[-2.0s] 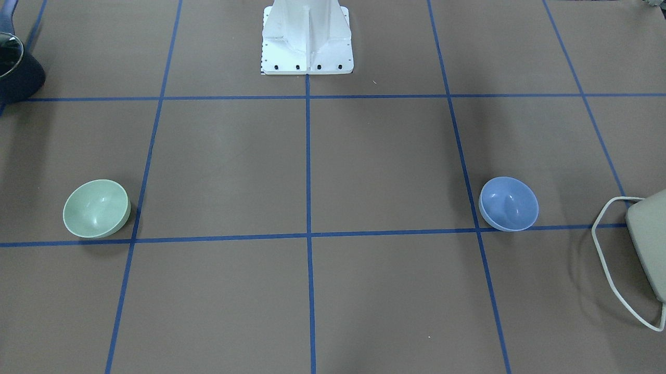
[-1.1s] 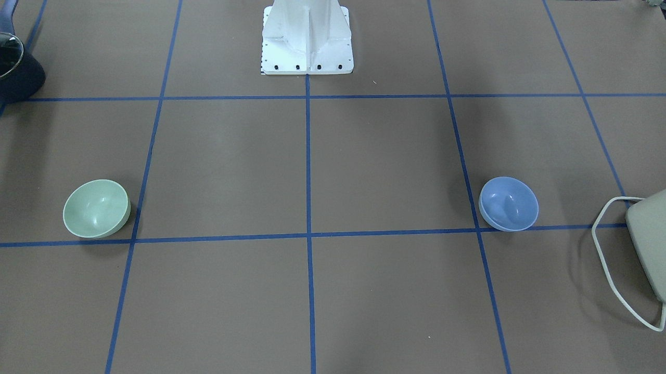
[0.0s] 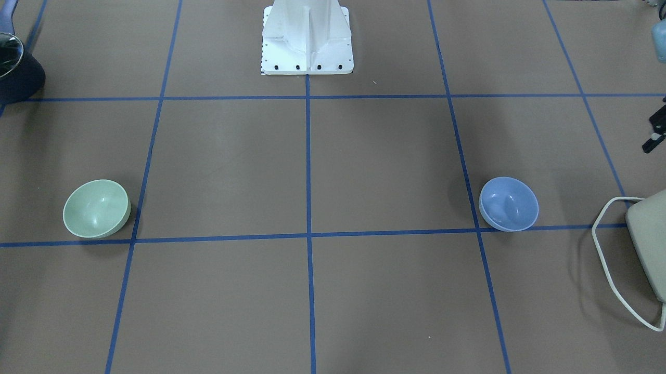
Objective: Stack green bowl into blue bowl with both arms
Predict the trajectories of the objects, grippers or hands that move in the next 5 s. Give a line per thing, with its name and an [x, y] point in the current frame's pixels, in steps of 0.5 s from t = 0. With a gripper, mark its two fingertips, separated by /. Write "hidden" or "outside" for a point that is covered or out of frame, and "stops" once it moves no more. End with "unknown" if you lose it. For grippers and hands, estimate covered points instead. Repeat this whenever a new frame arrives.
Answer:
blue bowl: [509, 204] [509, 204] [509, 204] [509, 204] [509, 204] [509, 204] [509, 204] [509, 204] [502, 201] [494, 198] [441, 187]
robot's left gripper: outside/[644, 153] [595, 186]/[556, 181] [556, 202]/[523, 199] [531, 205]/[527, 205] [526, 207]/[521, 206] [536, 208]/[520, 205] [553, 213]/[536, 209] [548, 214]/[533, 211] [535, 211]/[532, 211] [524, 206]/[523, 206] [464, 198]/[462, 198]

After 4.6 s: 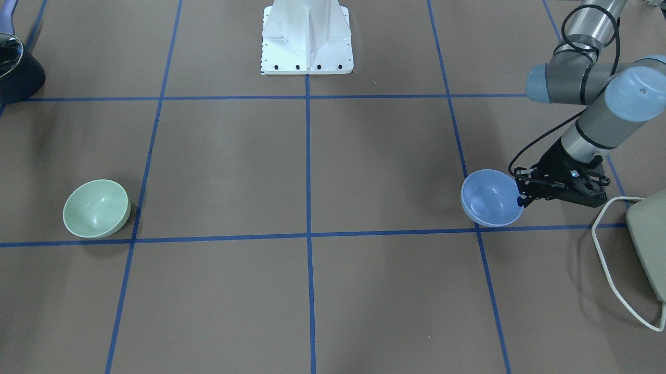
blue bowl: [492, 197] [426, 184] [360, 171] [313, 162] [311, 161] stops
robot's left gripper: [519, 205]/[517, 204] [439, 194]/[438, 194] [366, 173]/[365, 173] [342, 163]/[341, 163] [337, 161]/[336, 161] [355, 161]/[330, 158] [452, 161]/[409, 152] [619, 168]/[568, 157] outside outside outside
robot's right gripper: outside outside outside outside outside outside outside [19, 167]/outside [53, 186]/[11, 196] [85, 197]/[51, 206] [89, 209]/[63, 215]

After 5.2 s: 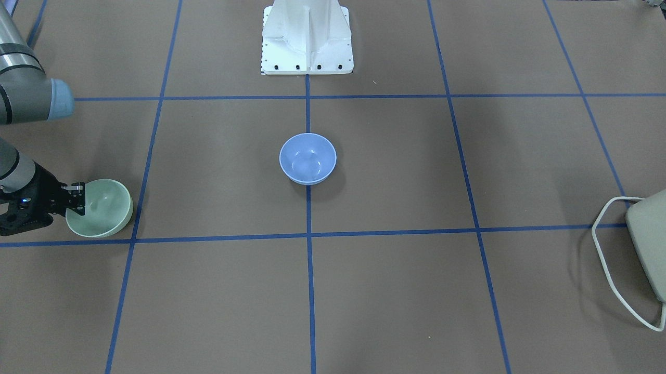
green bowl: [100, 208] [130, 202] [160, 196] [204, 185] [268, 161] [307, 148] [308, 151] stops
robot's right gripper: [86, 211]/[68, 216] [72, 216]/[70, 216] [93, 215]/[91, 216] [180, 188]/[178, 188] [262, 156]/[260, 156] [281, 146]/[280, 146] [280, 151]/[278, 151] [281, 152]/[279, 151] [282, 153]/[280, 153] [284, 154]/[279, 154] [286, 170]/[258, 168]

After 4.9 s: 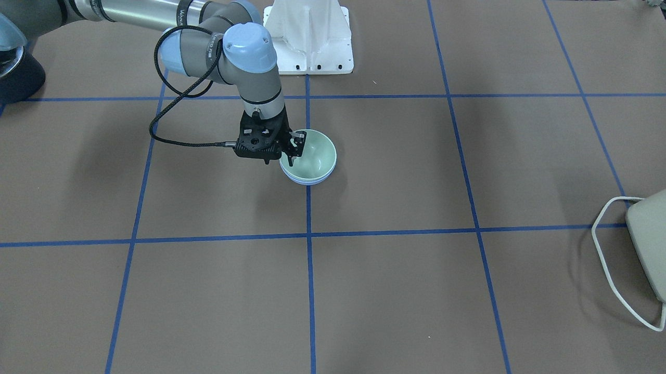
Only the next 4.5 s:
robot's right gripper: [289, 164]/[269, 162] [222, 198]/[178, 197] [67, 211]/[13, 219] outside outside stops

